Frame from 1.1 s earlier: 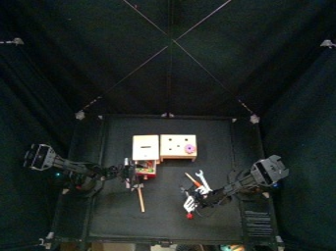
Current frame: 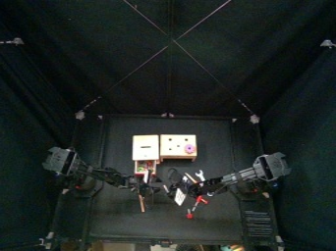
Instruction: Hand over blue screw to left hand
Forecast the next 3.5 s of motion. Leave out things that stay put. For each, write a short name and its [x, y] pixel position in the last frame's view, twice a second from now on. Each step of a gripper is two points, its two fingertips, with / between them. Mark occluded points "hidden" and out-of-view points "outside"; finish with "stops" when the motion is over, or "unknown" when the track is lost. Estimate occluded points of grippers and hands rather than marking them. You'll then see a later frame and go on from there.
robot's left gripper: [165, 183]/[163, 193] [166, 187]/[164, 196] [166, 190]/[163, 198] [166, 189]/[163, 196] [166, 185]/[163, 191] [166, 183]/[163, 189] [165, 183]/[163, 188] [167, 186]/[164, 192]

